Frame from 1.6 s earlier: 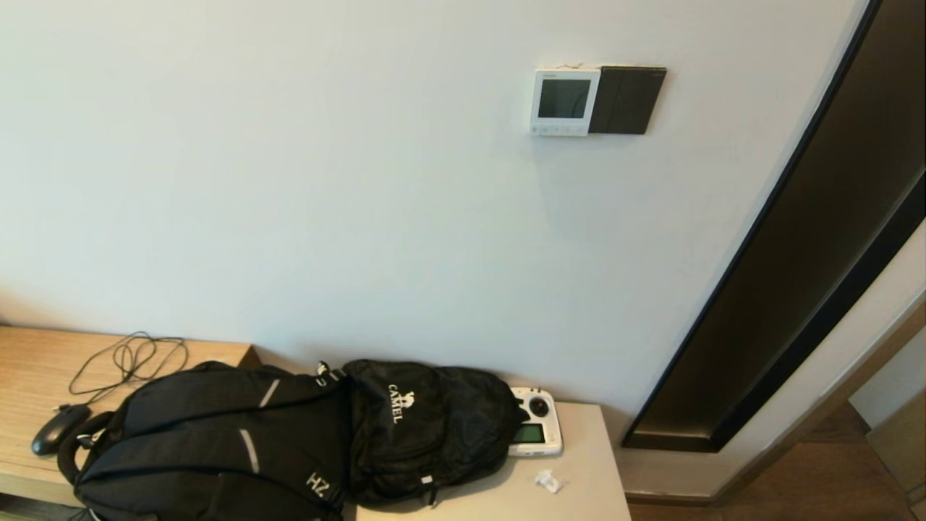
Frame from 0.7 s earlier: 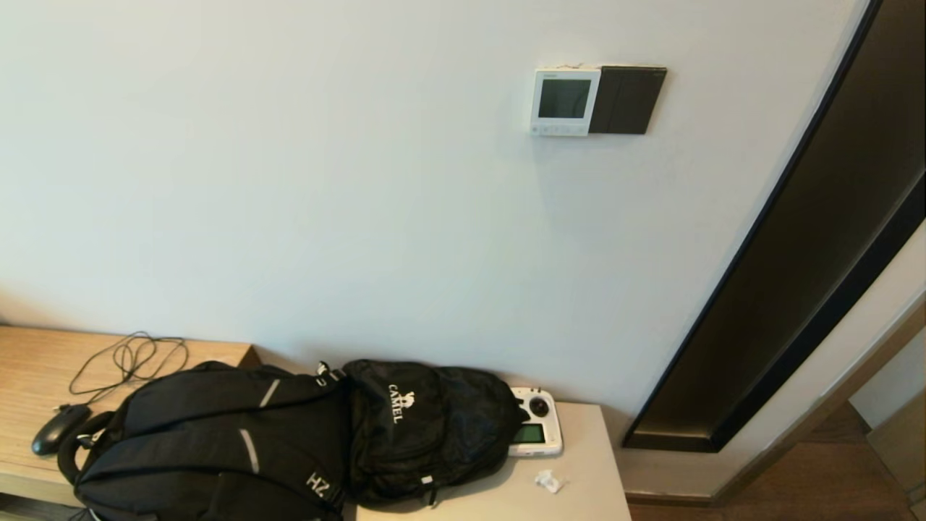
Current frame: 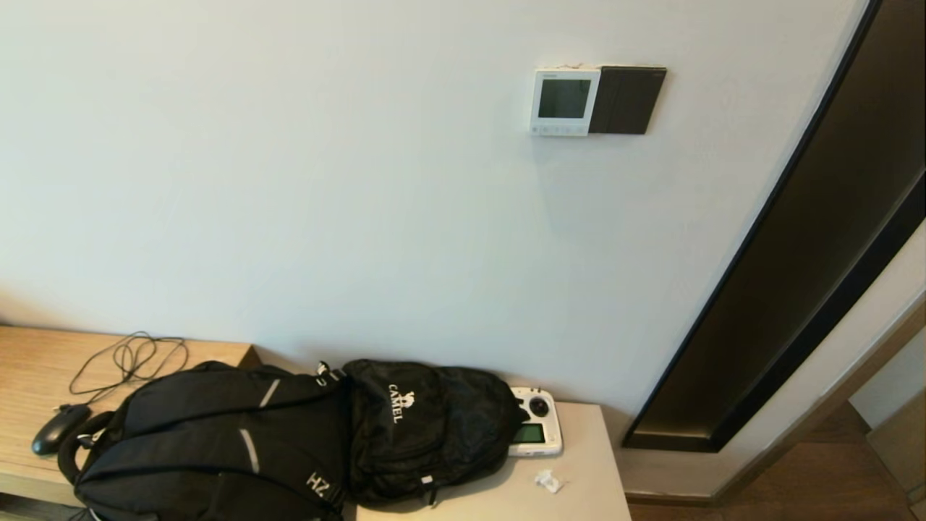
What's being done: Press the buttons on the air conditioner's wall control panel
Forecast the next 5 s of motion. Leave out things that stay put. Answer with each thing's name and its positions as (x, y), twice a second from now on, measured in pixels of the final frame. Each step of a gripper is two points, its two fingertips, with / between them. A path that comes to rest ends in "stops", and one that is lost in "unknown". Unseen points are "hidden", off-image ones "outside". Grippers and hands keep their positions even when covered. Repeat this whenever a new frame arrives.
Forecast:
robot's right gripper: outside outside (755, 101)/(758, 102) (630, 102)/(633, 102) (591, 116)/(593, 116) (584, 123)/(586, 123) (587, 124)/(589, 124) (585, 128)/(587, 128) (587, 129)/(589, 129) (576, 124)/(578, 125) (570, 109)/(572, 109)

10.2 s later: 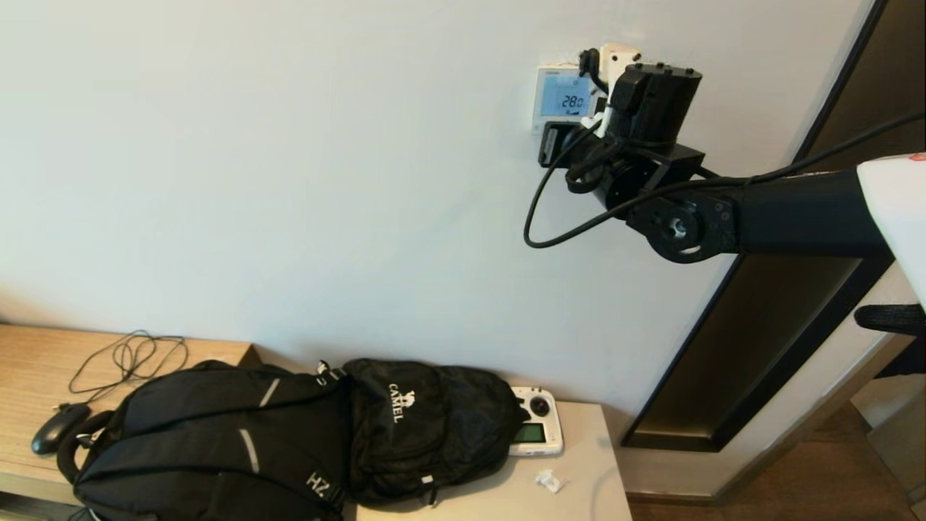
robot's right gripper: (568, 119)/(570, 119) (571, 113)/(573, 113) (570, 117)/(573, 117) (567, 125)/(569, 125) (568, 129)/(570, 129) (568, 132)/(570, 132) (571, 135)/(573, 135) (621, 134)/(624, 134) (731, 173)/(735, 173) (867, 317)/(870, 316) (903, 464)/(906, 463)

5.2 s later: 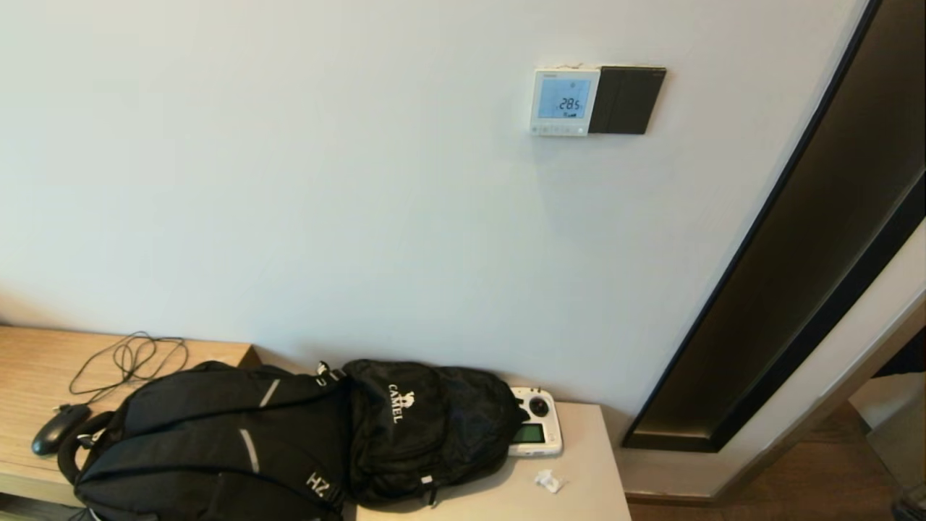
robot's right gripper: (900, 499)/(903, 498) outside outside outside stops

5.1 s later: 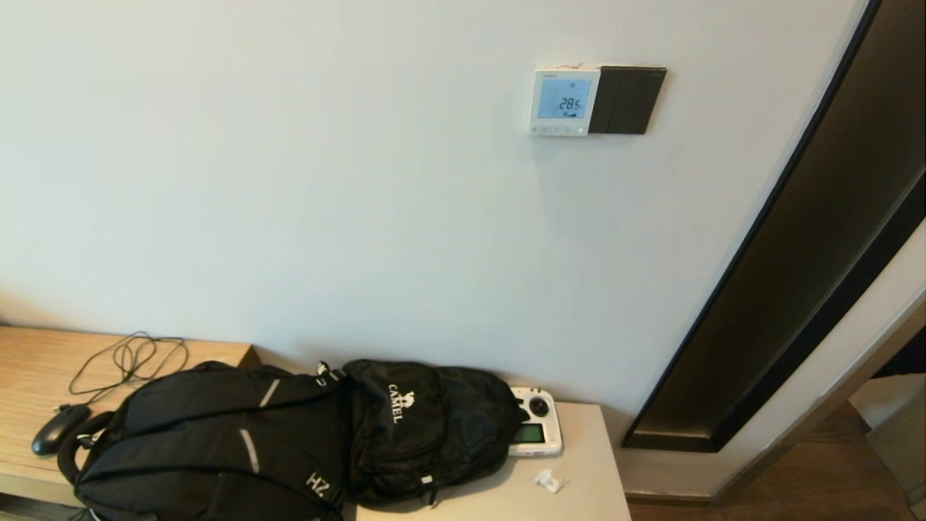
robot's right gripper: outside outside outside outside (894, 198)/(897, 198) (768, 157)/(772, 157) (693, 137)/(696, 137) (652, 123)/(654, 123) (606, 119)/(609, 119) (597, 124)/(600, 125) (591, 129)/(594, 129)

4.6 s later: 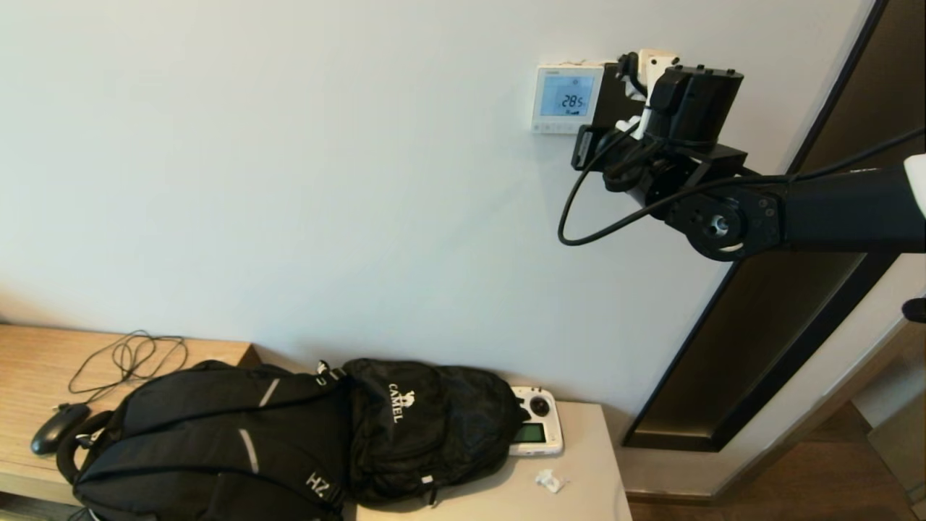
robot's right gripper: (596, 125)/(598, 125) (591, 128)/(593, 128) (589, 125)/(591, 125) (586, 127)/(589, 127) (590, 125)/(593, 125) (628, 126)/(631, 126) (786, 186)/(789, 186) (896, 414)/(899, 413) outside outside outside

